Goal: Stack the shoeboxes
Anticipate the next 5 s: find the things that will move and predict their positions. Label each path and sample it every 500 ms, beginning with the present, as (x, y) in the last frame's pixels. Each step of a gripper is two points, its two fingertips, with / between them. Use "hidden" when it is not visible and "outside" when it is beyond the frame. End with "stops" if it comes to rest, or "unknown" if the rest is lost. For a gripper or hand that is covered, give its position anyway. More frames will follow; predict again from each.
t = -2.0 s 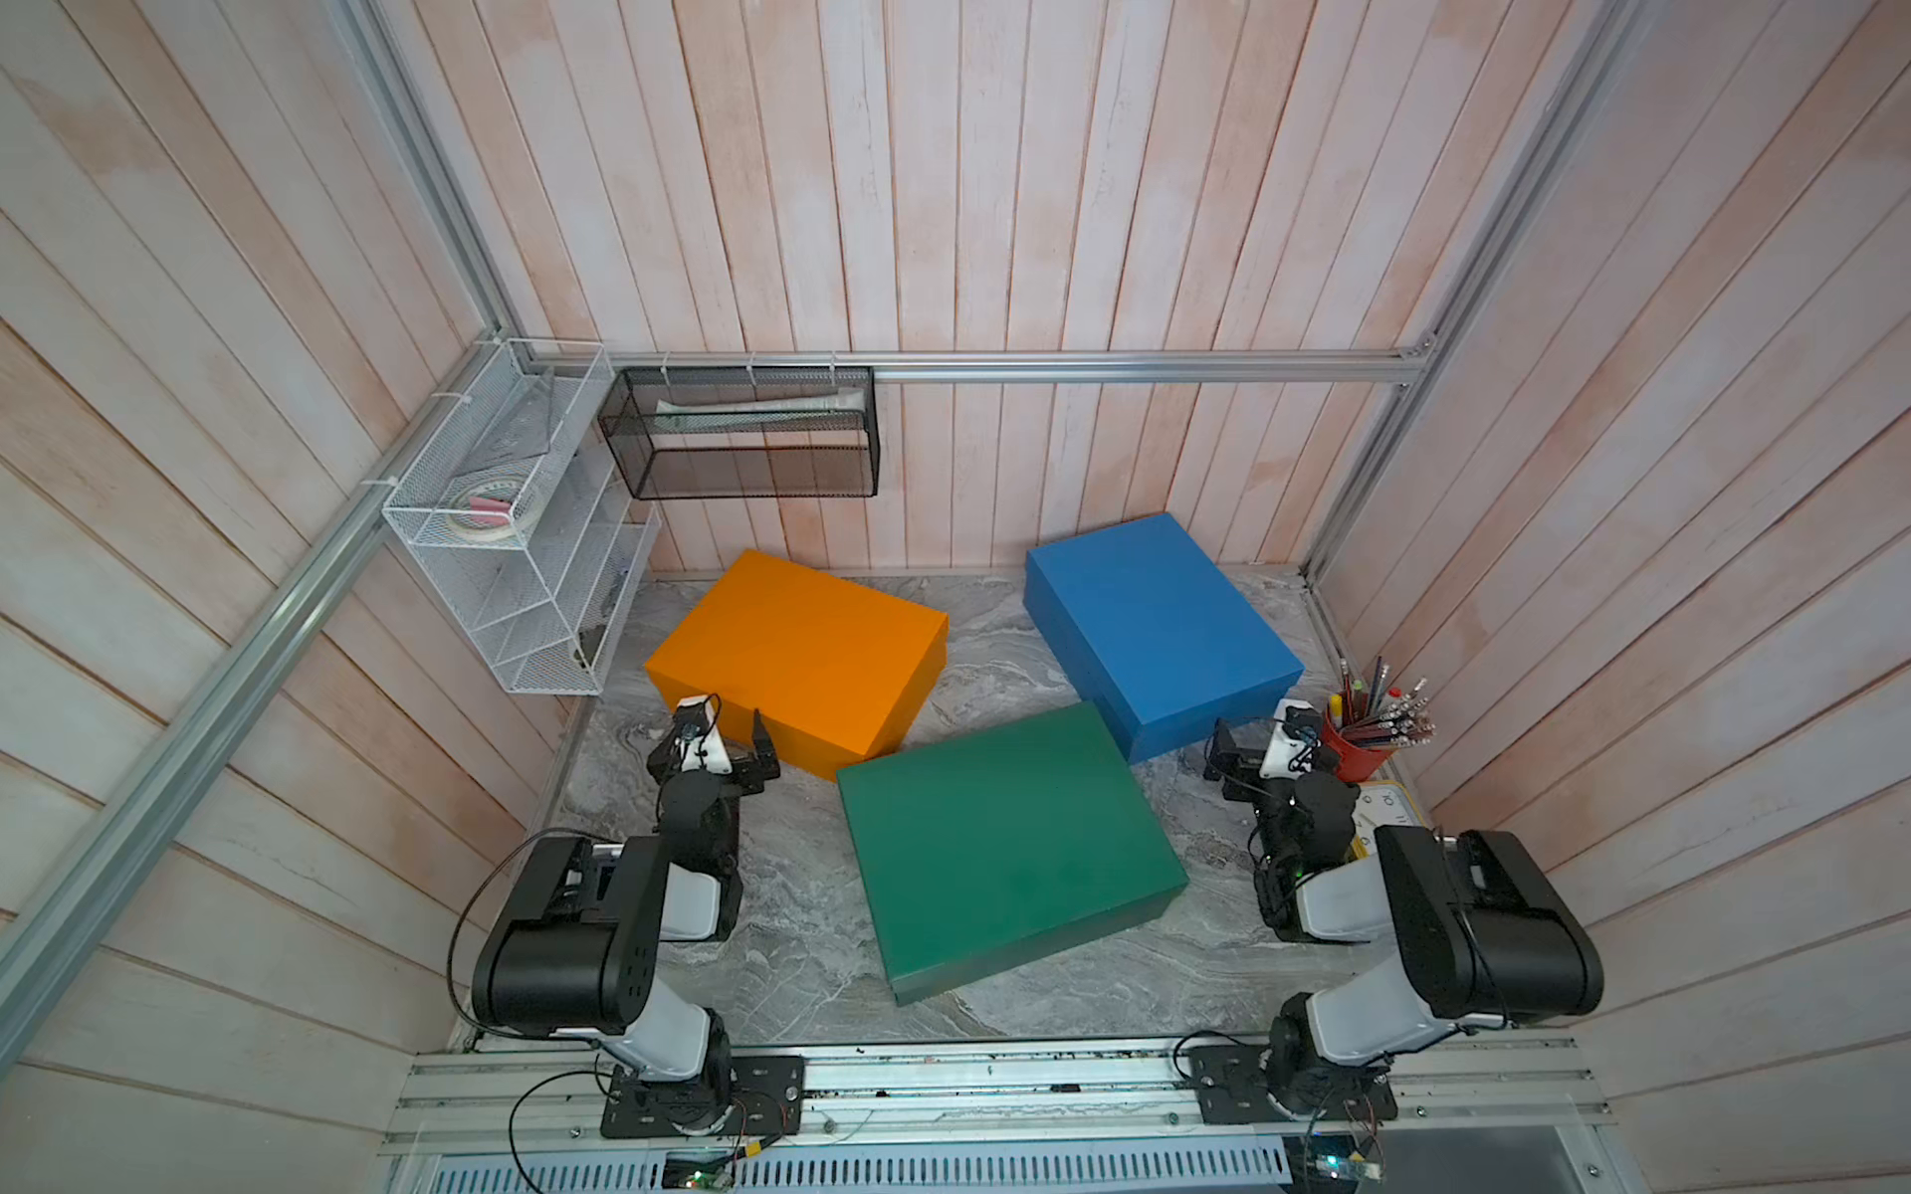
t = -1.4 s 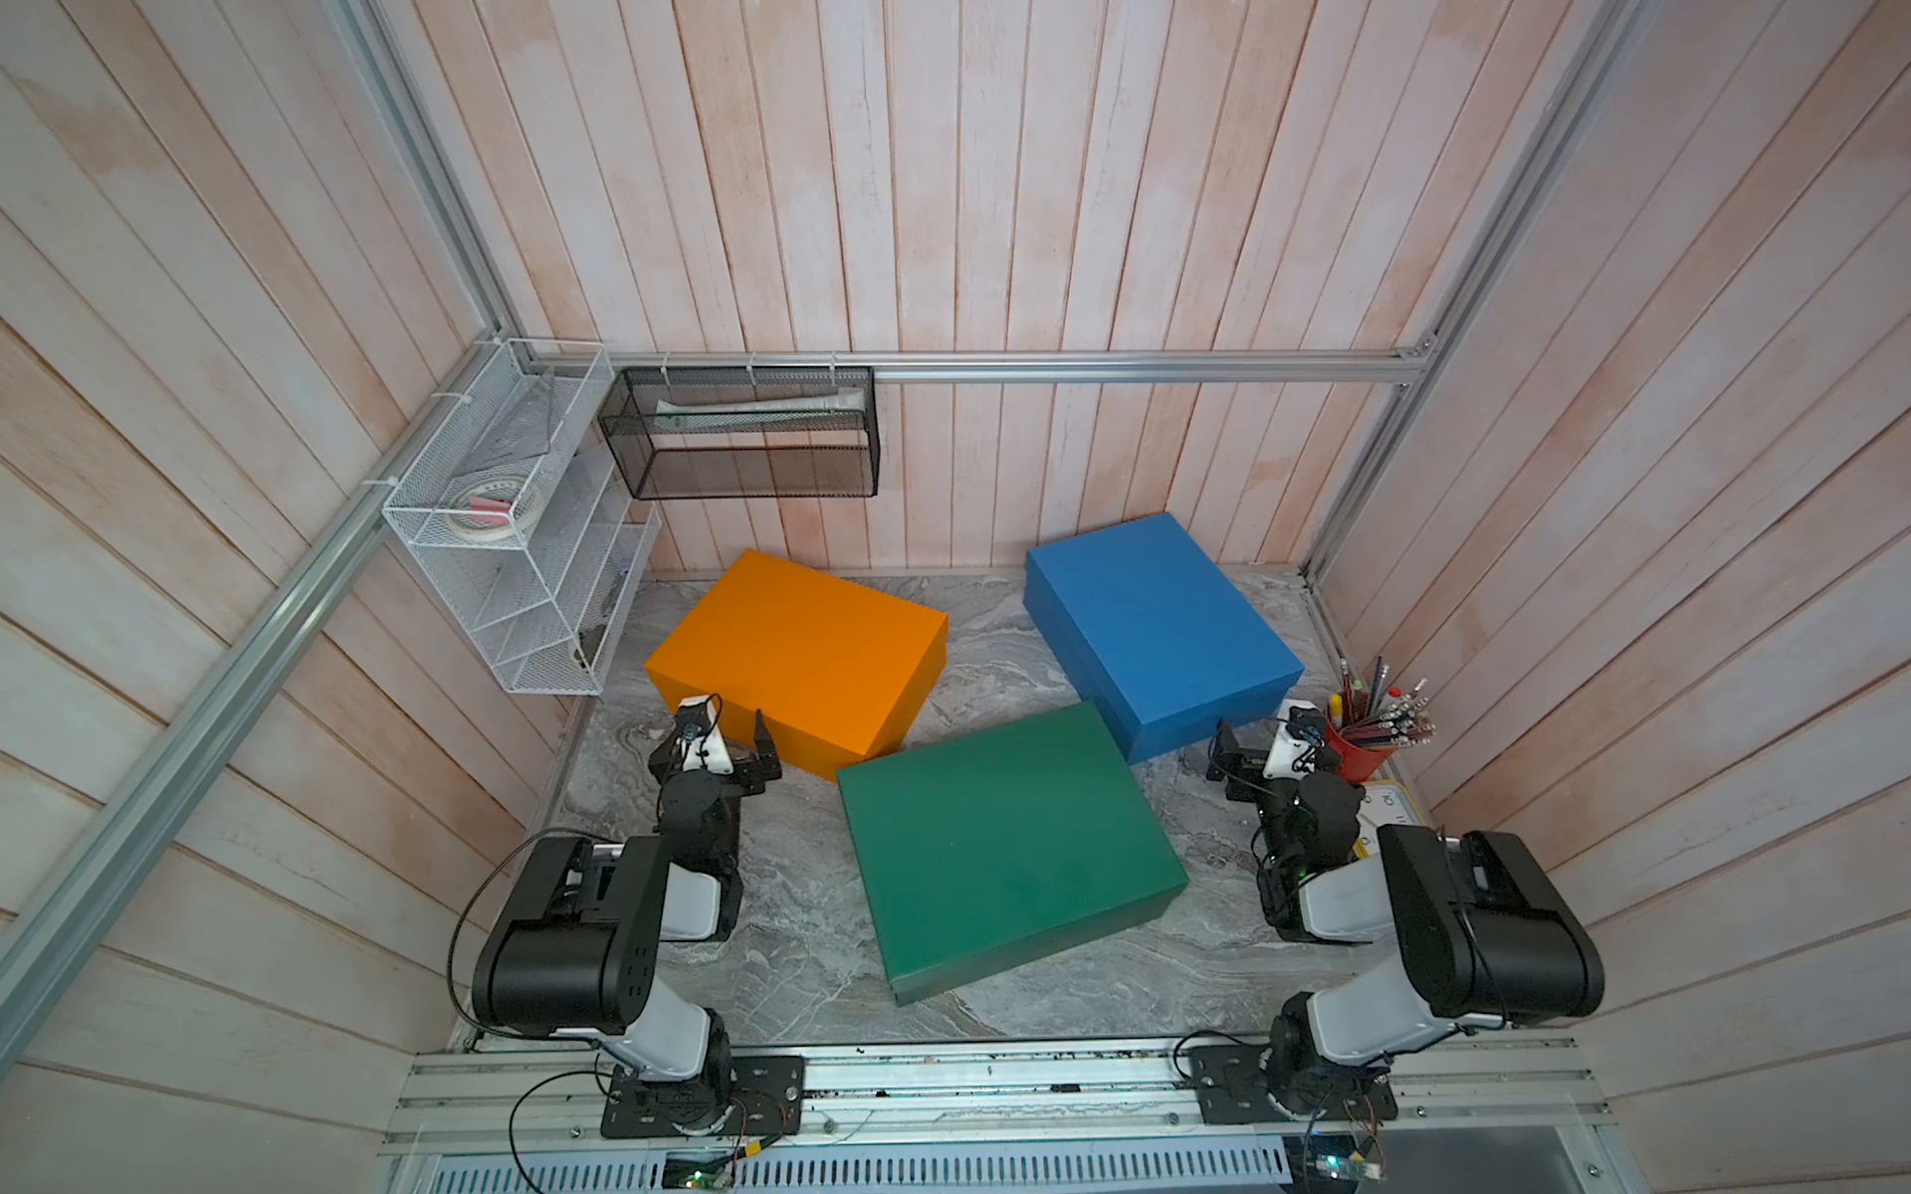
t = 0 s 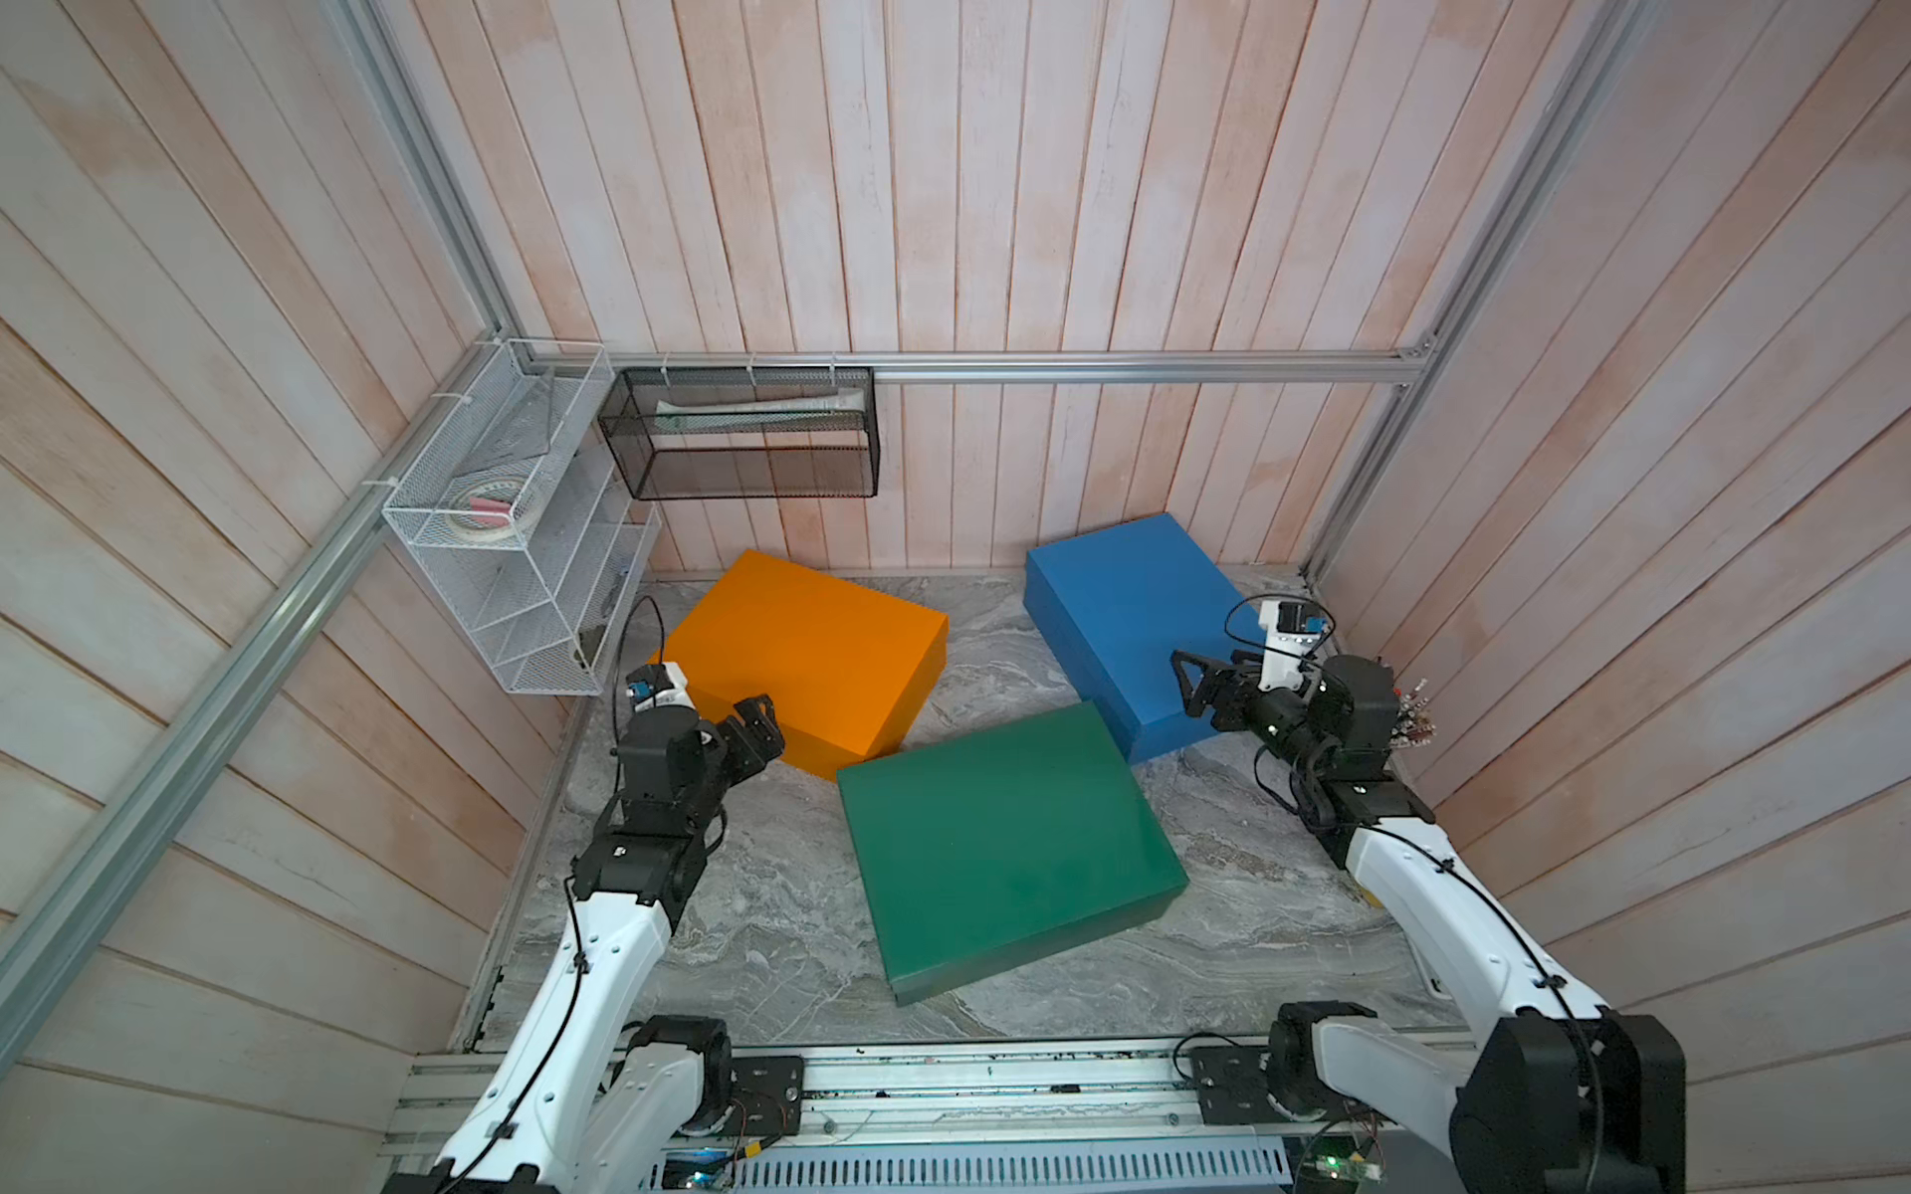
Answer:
robot's left gripper: (707, 732)/(767, 699) (805, 818)/(861, 778) (842, 835)/(899, 799) (849, 803)/(912, 774) (862, 790)/(926, 767) (870, 772)/(932, 750) (868, 750)/(930, 727) (829, 729)/(895, 704) (707, 617)/(780, 593) (670, 614)/(740, 593) (670, 634)/(735, 614)
robot's right gripper: (1178, 653)/(1234, 653) (1117, 740)/(1163, 746) (1106, 790)/(1152, 801) (1103, 829)/(1145, 847) (1095, 834)/(1143, 853) (1104, 804)/(1152, 824) (1090, 788)/(1136, 805) (1121, 720)/(1183, 735) (1016, 647)/(1068, 651) (936, 621)/(986, 622) (912, 613)/(963, 618)

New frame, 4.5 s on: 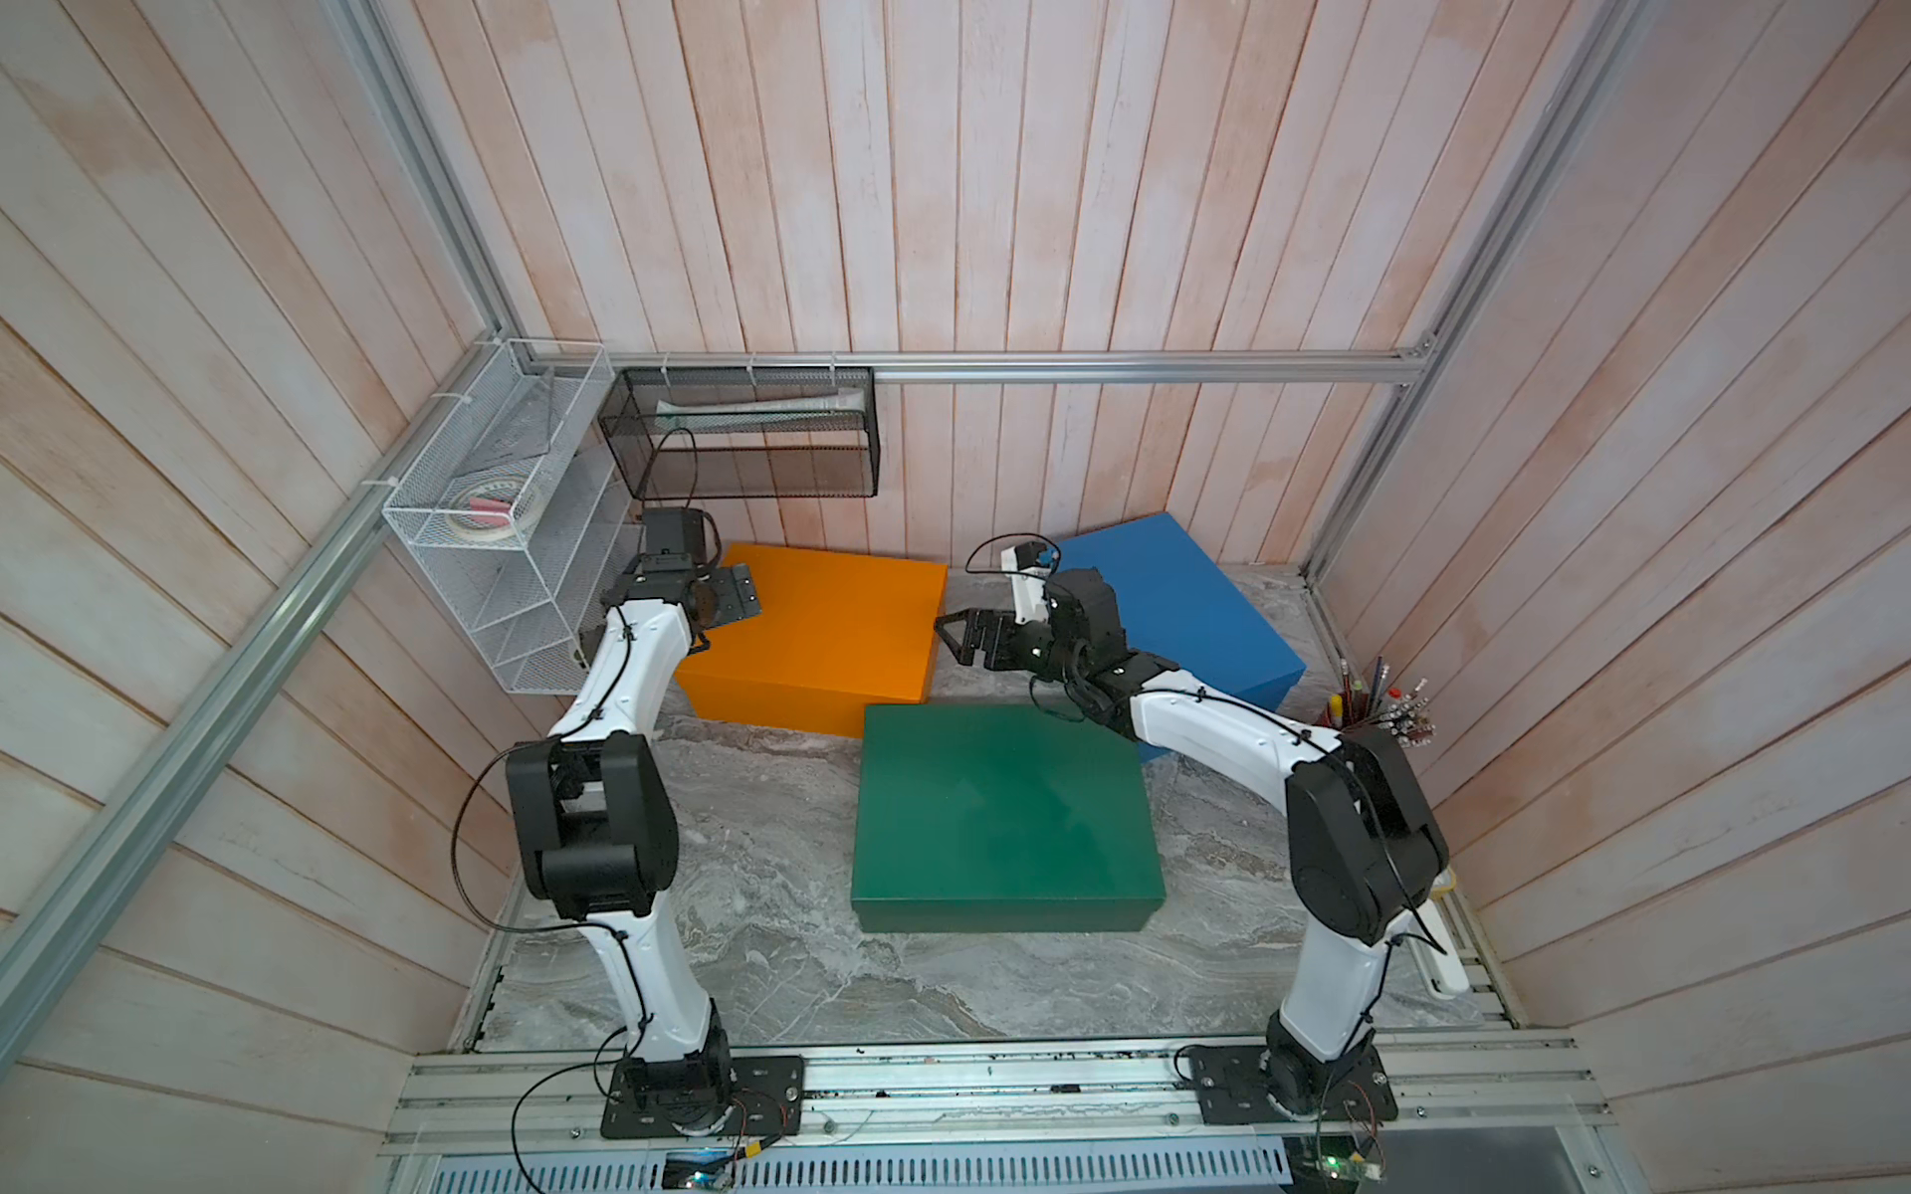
orange shoebox: (815, 636) (815, 636) (815, 636) (826, 635) (859, 633) stops
robot's left gripper: (670, 614)/(740, 593) (670, 634)/(735, 614) (676, 637)/(738, 612) (698, 642)/(756, 616) (743, 644)/(800, 621) (724, 653)/(778, 624) (723, 656)/(776, 625) (732, 659)/(780, 625) (744, 662)/(788, 626) (747, 668)/(794, 633) (710, 666)/(765, 632)

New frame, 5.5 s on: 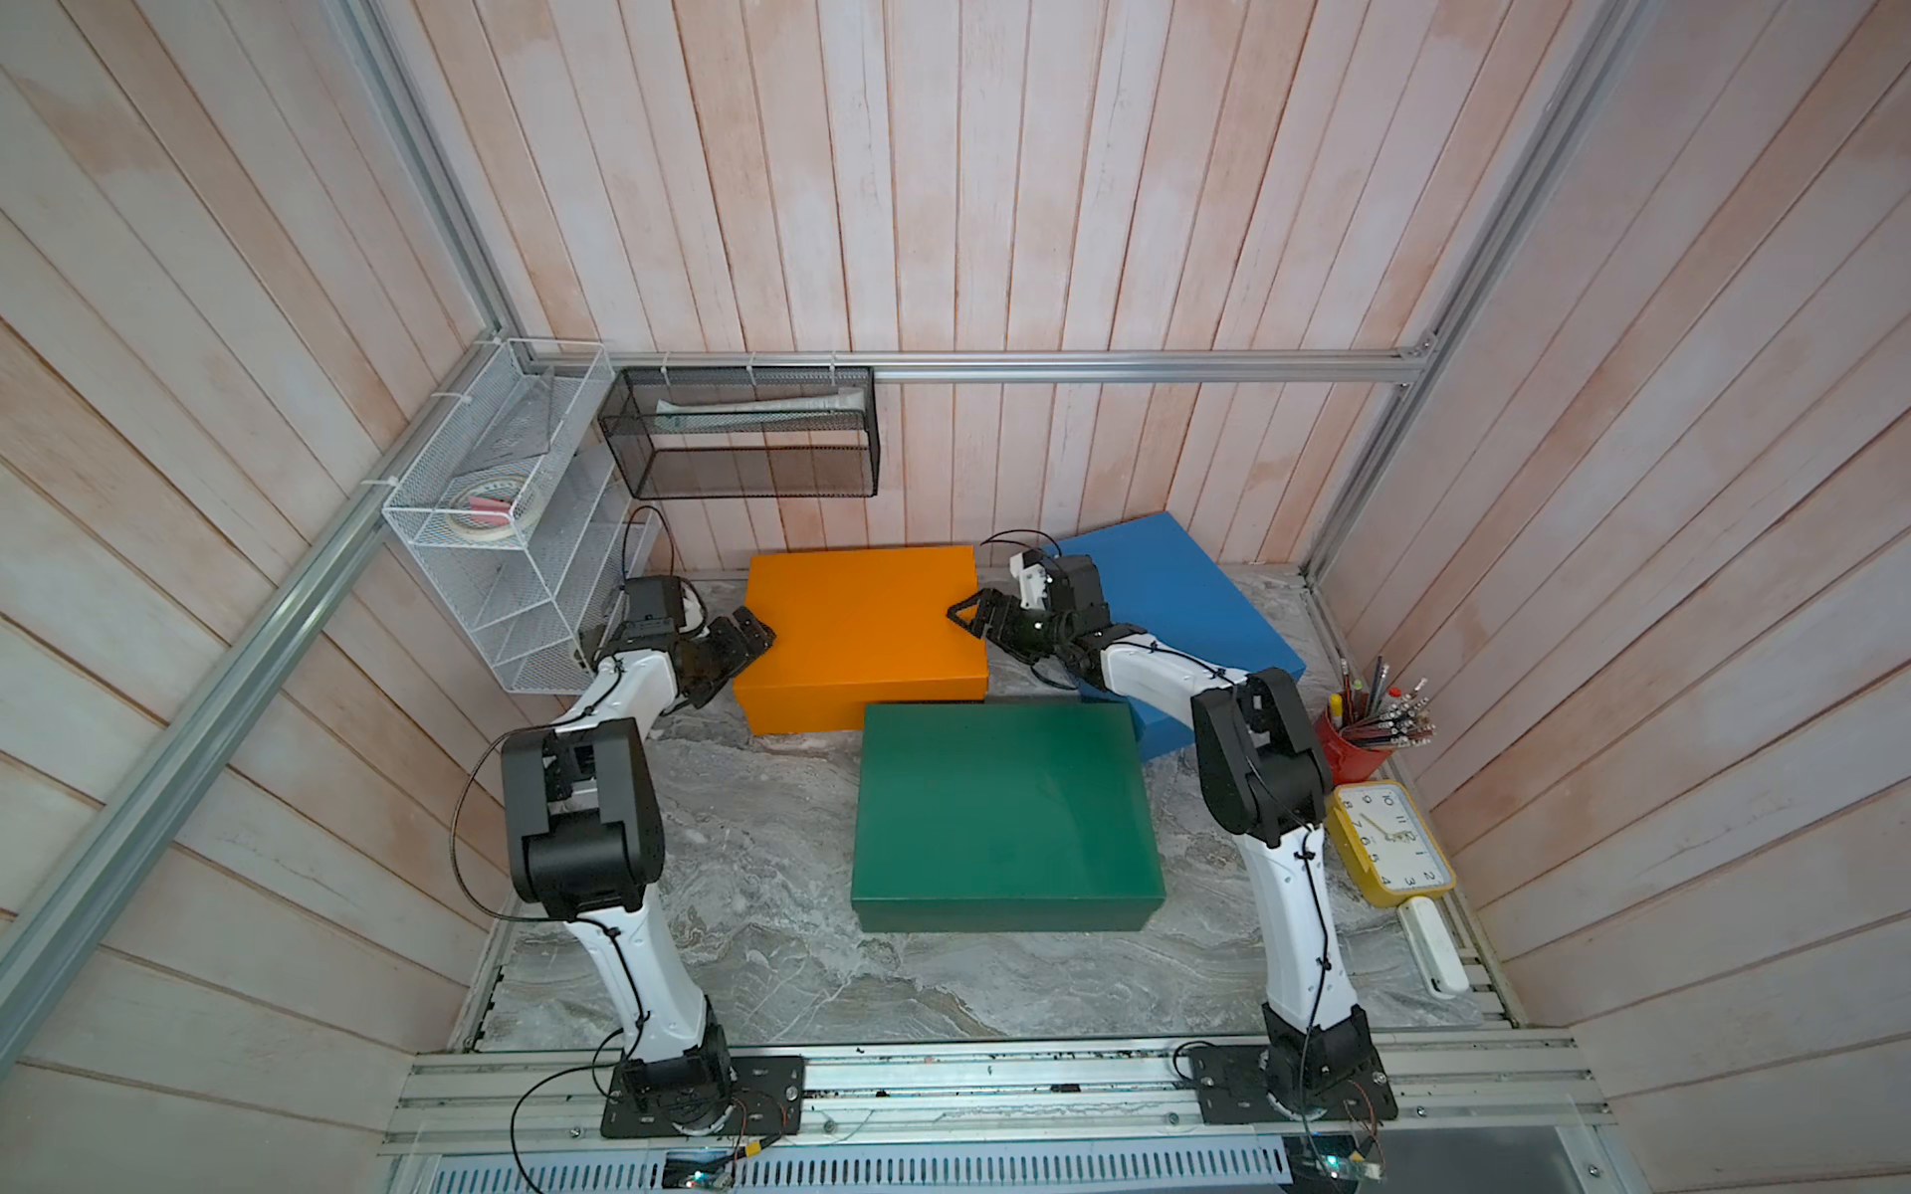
orange shoebox: (863, 636) (863, 636) (872, 636) (869, 633) (875, 621) (878, 624) (878, 588) (903, 608) (953, 650) (993, 705) (1000, 736)
robot's left gripper: (726, 676)/(772, 635) (744, 682)/(783, 639) (758, 687)/(791, 642) (759, 686)/(792, 640) (756, 661)/(792, 618) (758, 659)/(798, 619) (751, 630)/(794, 591) (765, 647)/(814, 610) (810, 685)/(866, 652) (843, 734)/(907, 708) (844, 759)/(915, 735)
robot's right gripper: (948, 611)/(985, 632) (945, 606)/(980, 626) (946, 603)/(978, 627) (946, 595)/(974, 618) (953, 580)/(980, 600) (962, 590)/(987, 607) (971, 558)/(996, 574) (996, 578)/(1023, 593) (1052, 627)/(1086, 641) (1096, 700)/(1131, 715) (1108, 729)/(1143, 743)

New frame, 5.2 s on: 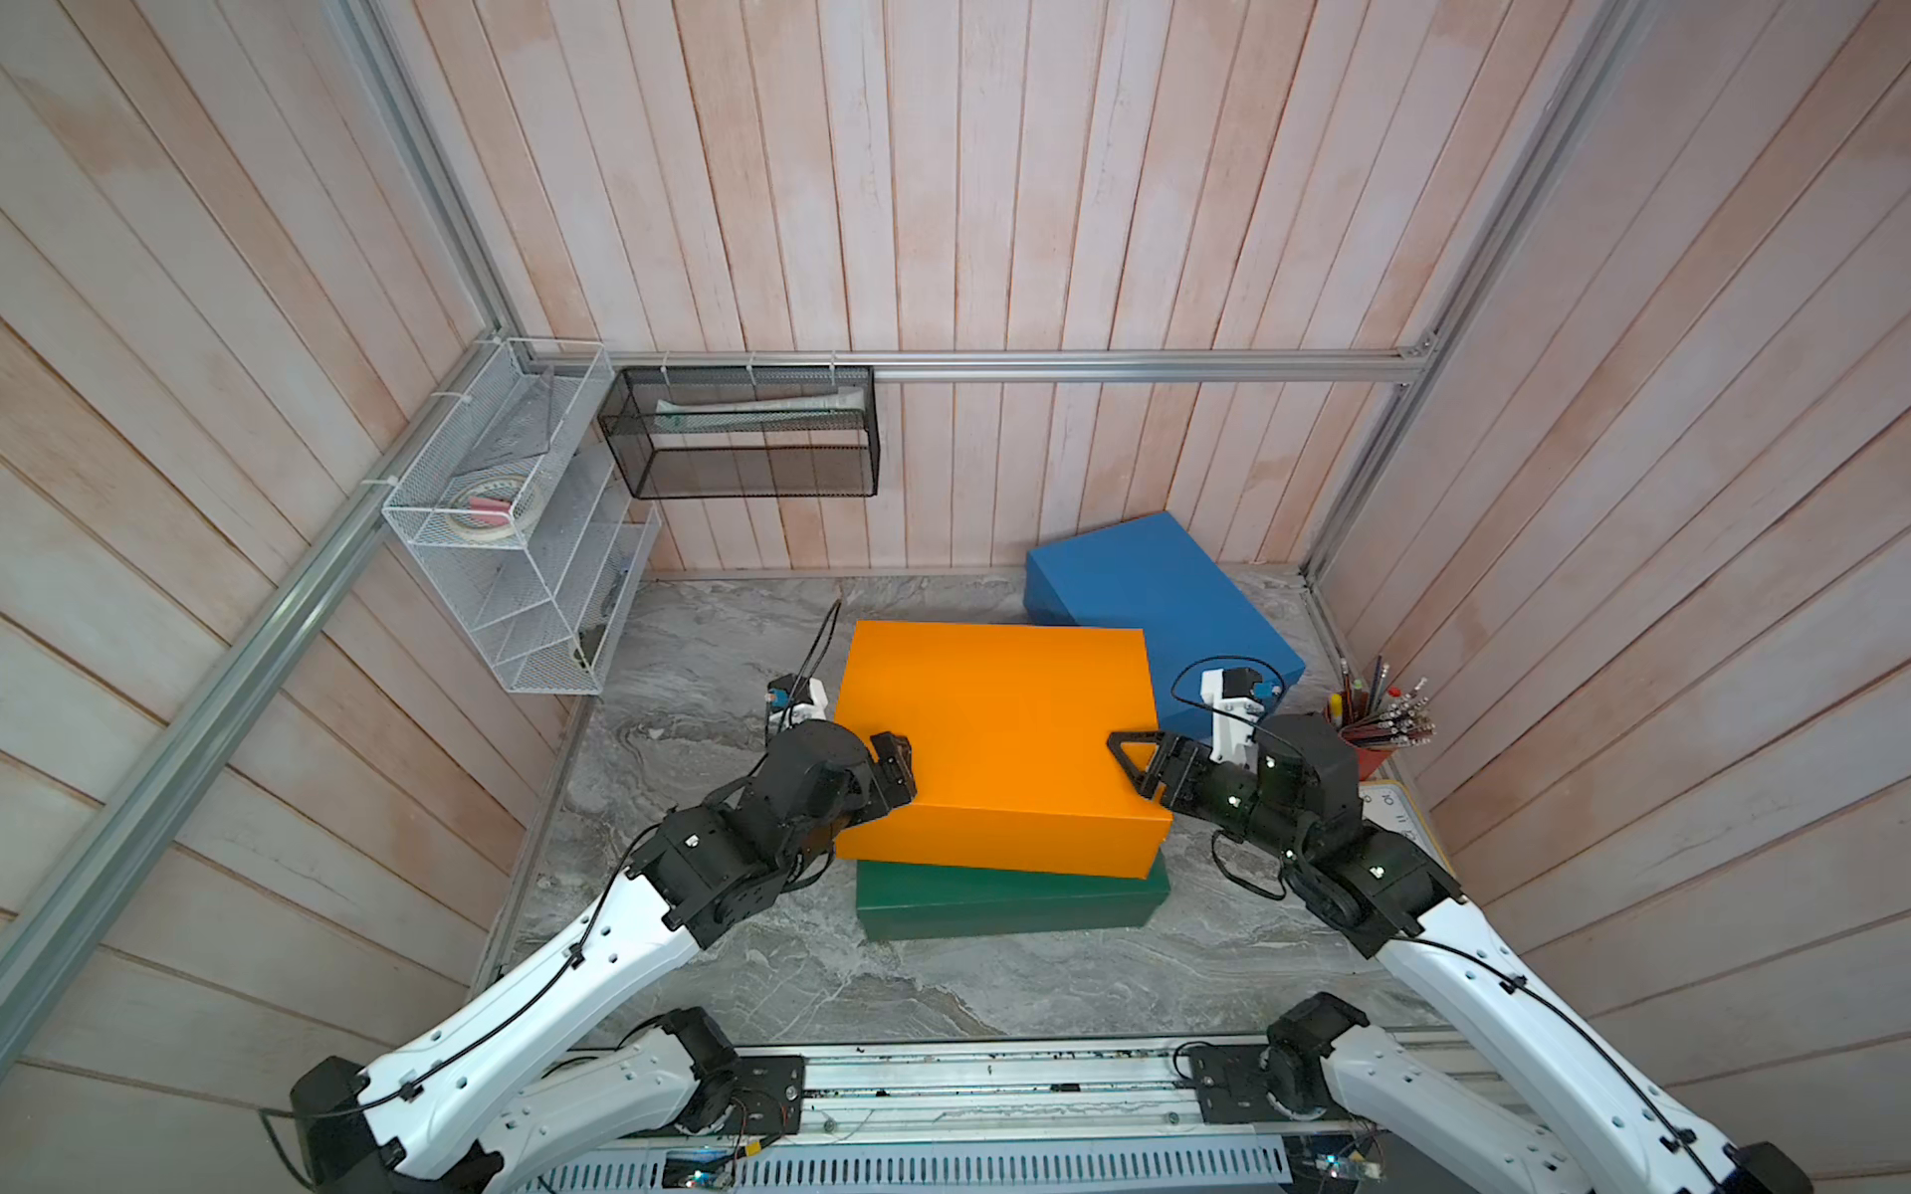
robot's left gripper: (842, 775)/(913, 751) (848, 786)/(923, 764) (871, 800)/(950, 780) (870, 833)/(953, 822) (859, 814)/(937, 803) (857, 802)/(934, 793) (838, 778)/(912, 770) (811, 744)/(879, 725) (809, 741)/(870, 718) (776, 798)/(801, 761) (833, 855)/(848, 831)
robot's right gripper: (1108, 740)/(1143, 753) (1120, 750)/(1158, 759) (1145, 747)/(1188, 752) (1135, 753)/(1181, 758) (1124, 753)/(1172, 759) (1124, 750)/(1168, 755) (1122, 754)/(1162, 759) (1122, 743)/(1167, 748) (1176, 700)/(1223, 711) (1198, 758)/(1208, 775) (1166, 800)/(1169, 808)

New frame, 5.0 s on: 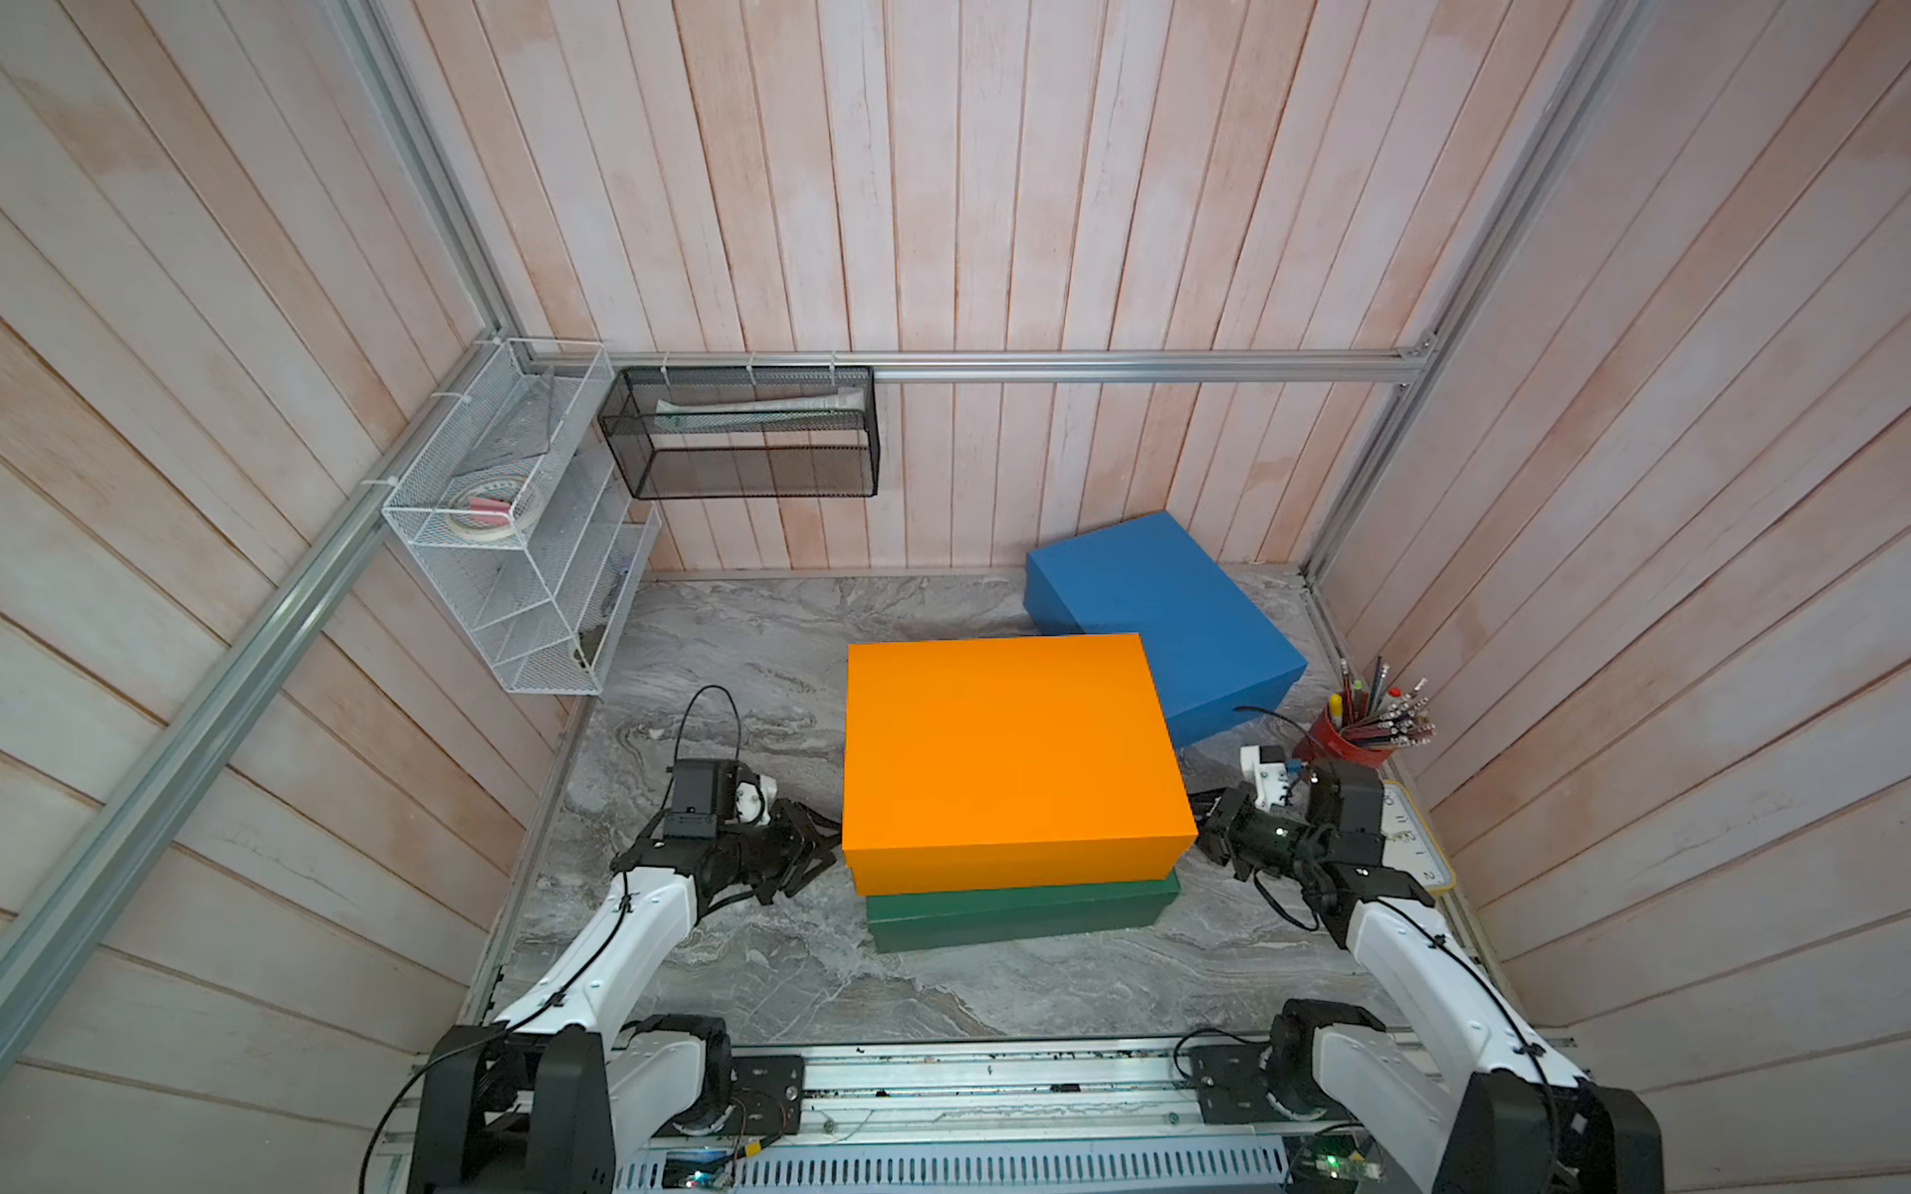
green shoebox: (1009, 821) (996, 812) (977, 793) (961, 777) stops
orange shoebox: (1009, 764) (995, 753) (977, 729) (962, 713) stops
robot's left gripper: (833, 855)/(848, 831) (841, 847)/(856, 824) (814, 804)/(830, 783) (788, 811)/(813, 781) (747, 762)/(791, 724) (769, 729)/(821, 693) (795, 738)/(846, 705) (801, 750)/(854, 716) (804, 766)/(860, 732) (793, 753)/(855, 720) (753, 664)/(820, 634)
robot's right gripper: (1166, 800)/(1169, 808) (1140, 813)/(1142, 818) (1099, 806)/(1102, 812) (1100, 759)/(1114, 773) (1134, 737)/(1167, 761) (1111, 676)/(1138, 696) (1082, 671)/(1102, 688) (1080, 662)/(1101, 678) (1083, 666)/(1104, 681) (1094, 683)/(1120, 701) (1195, 665)/(1234, 711)

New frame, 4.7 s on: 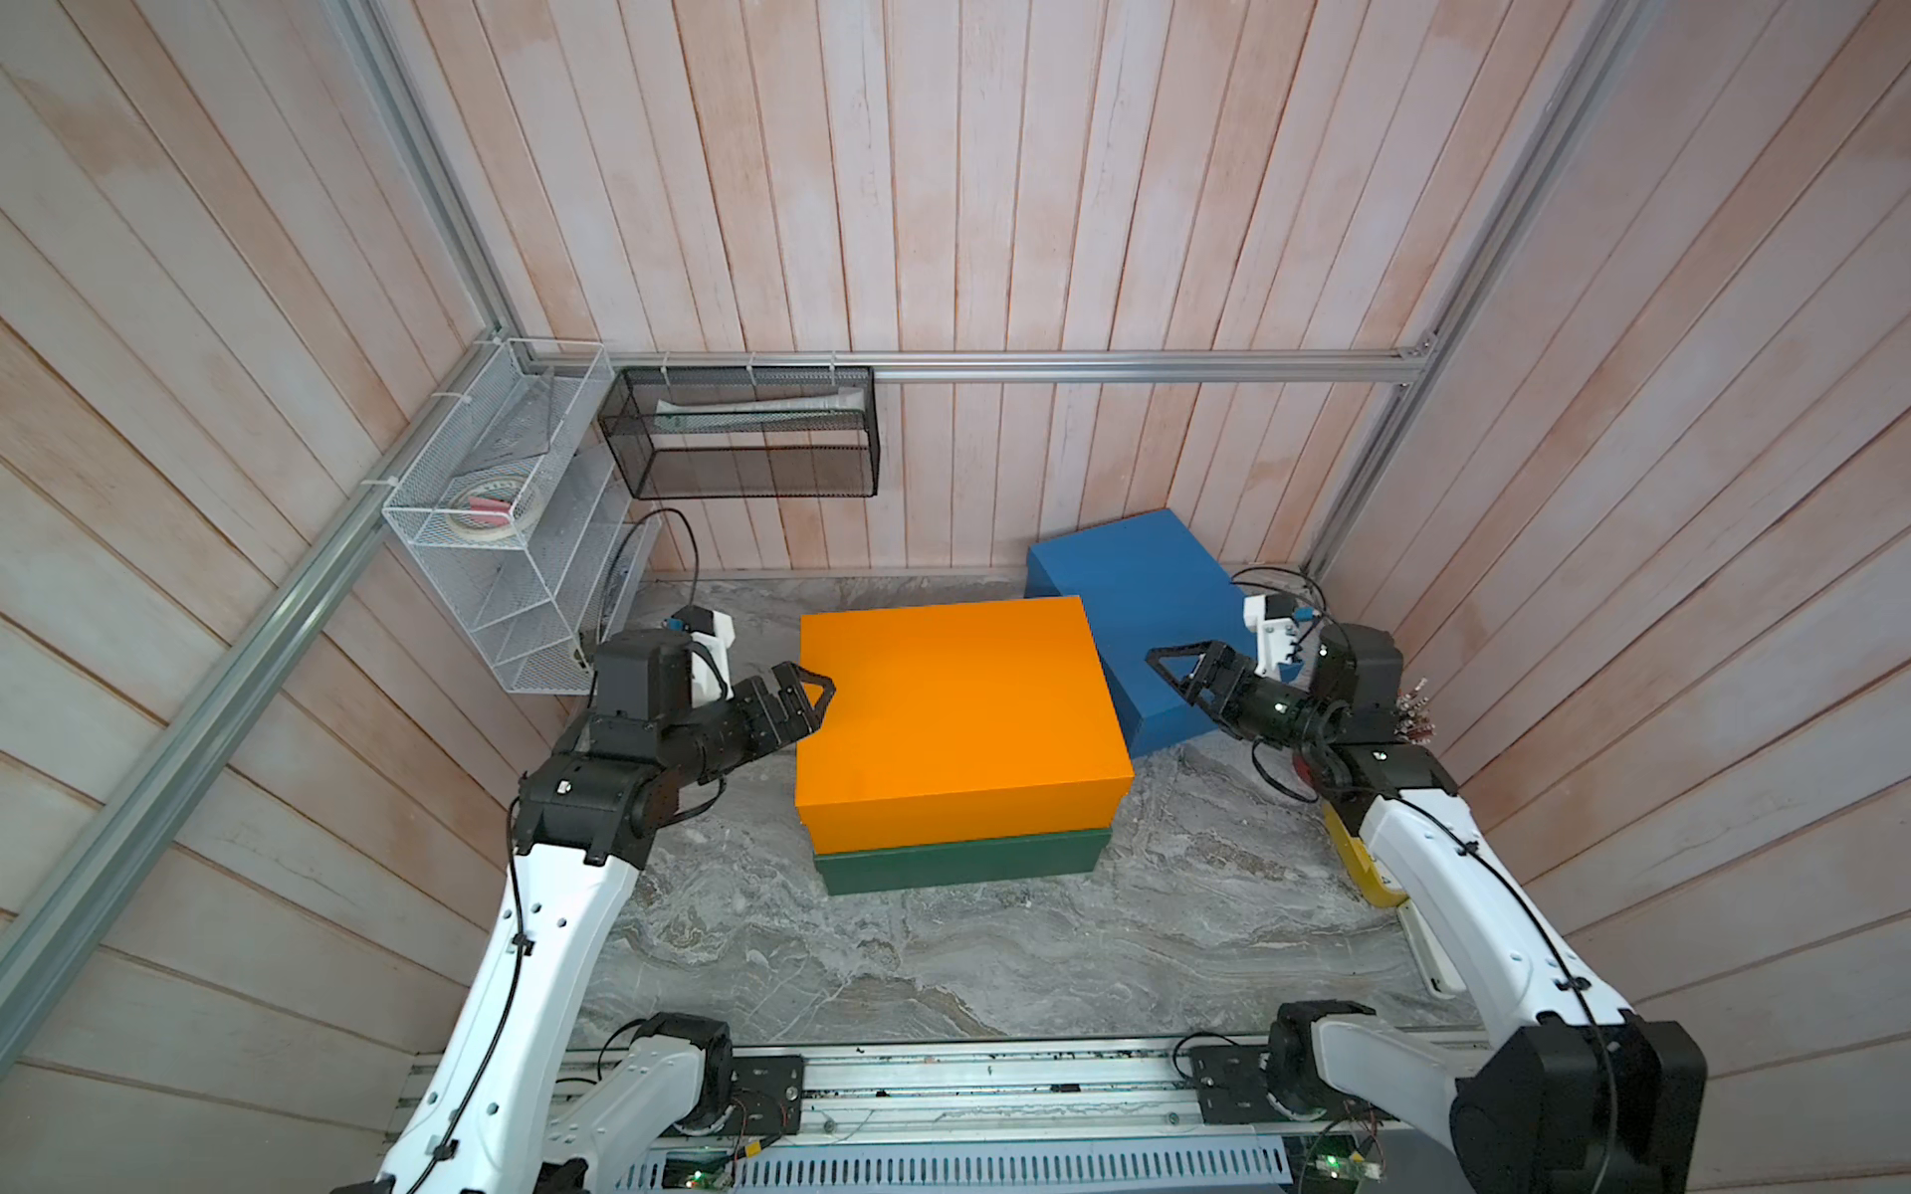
blue shoebox: (1158, 627) (1158, 627) (1158, 627) (1158, 627) (1158, 627) (1158, 627) (1155, 625) (1149, 624) (1129, 626) (1101, 622) (1082, 618)
robot's left gripper: (766, 720)/(831, 687) (739, 638)/(805, 607) (735, 622)/(799, 592) (734, 632)/(796, 602) (731, 644)/(790, 613) (727, 647)/(786, 616) (725, 645)/(784, 615) (723, 644)/(782, 615) (724, 644)/(782, 615) (721, 631)/(780, 604) (717, 623)/(778, 599)
robot's right gripper: (1150, 655)/(1181, 681) (1209, 699)/(1245, 755) (1214, 694)/(1235, 753) (1212, 688)/(1220, 744) (1208, 684)/(1212, 739) (1211, 678)/(1210, 720) (1211, 677)/(1209, 706) (1206, 681)/(1203, 703) (1198, 690)/(1196, 711) (1187, 665)/(1189, 684) (1179, 650)/(1183, 669)

